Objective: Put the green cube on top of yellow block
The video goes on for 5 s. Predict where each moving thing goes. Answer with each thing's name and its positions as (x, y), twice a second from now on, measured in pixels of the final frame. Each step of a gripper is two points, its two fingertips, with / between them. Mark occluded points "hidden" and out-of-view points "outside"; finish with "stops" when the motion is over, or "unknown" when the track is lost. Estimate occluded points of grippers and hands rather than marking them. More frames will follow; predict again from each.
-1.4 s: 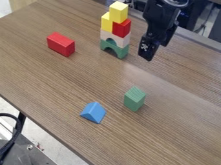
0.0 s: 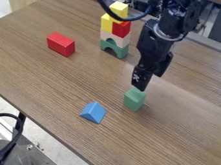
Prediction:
green cube: (135, 99) (135, 99) (135, 99) (140, 91) (148, 79) (159, 59) (178, 7) hidden hidden hidden hidden
black robot gripper: (138, 88)/(156, 74) (137, 94)/(154, 80) (133, 98)/(150, 85) (134, 93)/(151, 80) (141, 82)/(157, 69) (150, 63)/(165, 51) (169, 10)/(185, 0) outside outside outside outside

